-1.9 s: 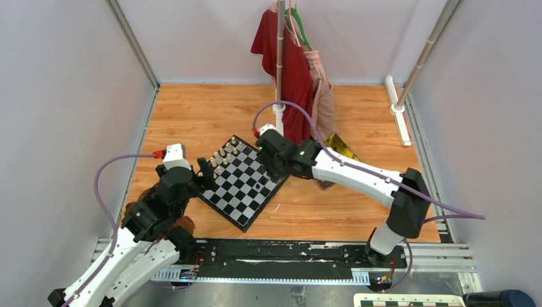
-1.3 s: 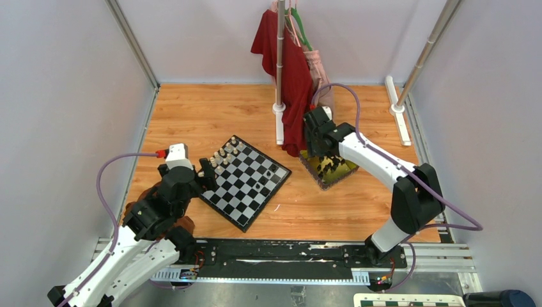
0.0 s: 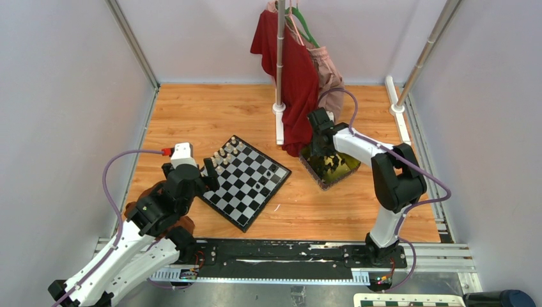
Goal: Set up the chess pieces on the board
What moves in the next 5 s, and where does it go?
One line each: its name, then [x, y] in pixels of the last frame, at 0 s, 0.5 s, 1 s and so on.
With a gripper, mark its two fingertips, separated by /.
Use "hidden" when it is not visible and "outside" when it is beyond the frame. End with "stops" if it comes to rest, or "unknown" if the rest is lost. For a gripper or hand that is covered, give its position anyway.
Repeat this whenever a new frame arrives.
robot's right gripper: [316, 154]/[326, 154] [319, 157]/[324, 157] [321, 157]/[323, 156] [322, 157]/[324, 157] [320, 158]/[322, 158] [307, 167]/[309, 167] [282, 181]/[284, 180] [273, 183]/[275, 182] [270, 185]/[272, 184] stops

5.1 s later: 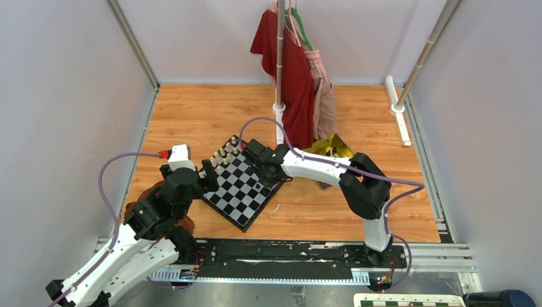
robot's right gripper: [269, 185]/[271, 184] [268, 187]/[272, 183] [269, 186]/[273, 182] [279, 168]/[288, 163] [326, 154]/[338, 153] [328, 152]/[337, 152] [326, 149]/[333, 150] [327, 151]/[332, 151] [330, 150]/[330, 150] [330, 147]/[330, 147] [318, 150]/[318, 150]

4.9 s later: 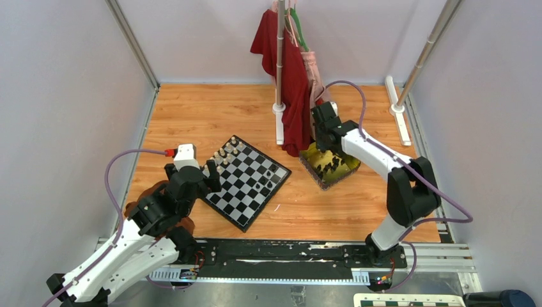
robot's right gripper: [323, 146]/[323, 146] [307, 162]/[308, 162] [292, 177]/[292, 177] [277, 176]/[277, 175] [272, 176]/[273, 176] [269, 174]/[270, 174] [271, 177]/[271, 177] [270, 178]/[272, 176] [270, 177]/[275, 173] [280, 161]/[287, 156] [327, 151]/[337, 150]

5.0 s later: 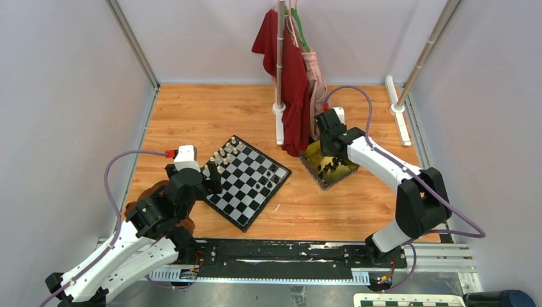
robot's right gripper: [328, 151]/[338, 151] [333, 149]/[342, 150] [332, 148]/[340, 149] [335, 148]/[336, 148] [336, 145]/[336, 145] [326, 153]/[326, 153] [297, 168]/[297, 168] [283, 170]/[283, 170] [278, 170]/[278, 170] stops

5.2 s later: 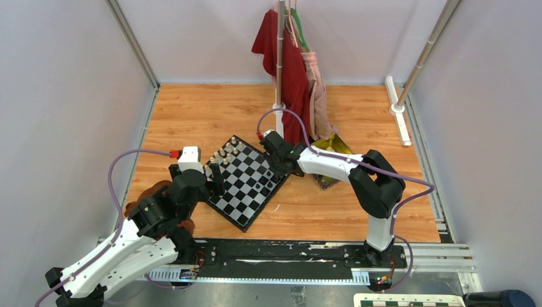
robot's right gripper: [277, 172]/[281, 169] [279, 162]/[286, 158] [308, 152]/[320, 148] [335, 155]/[348, 156] [334, 158]/[345, 160] [336, 159]/[344, 160] [337, 160]/[341, 161] [338, 160]/[340, 160] [339, 156]/[341, 157] [330, 160]/[333, 160] [300, 181]/[302, 180]

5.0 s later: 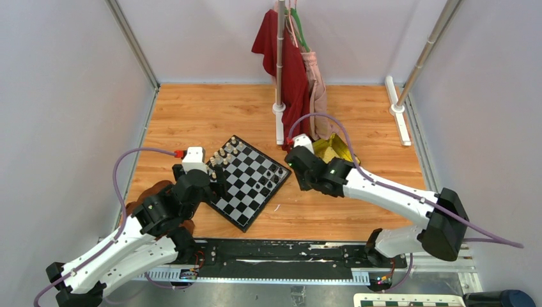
robot's right gripper: [302, 180]/[305, 179] [275, 191]/[277, 190] [258, 193]/[260, 191] [257, 196]/[259, 194] [255, 196]/[257, 194] [257, 196]/[259, 195] [259, 200]/[263, 196] [258, 198]/[264, 193] [270, 179]/[277, 174] [322, 162]/[330, 161] [327, 163]/[332, 162]

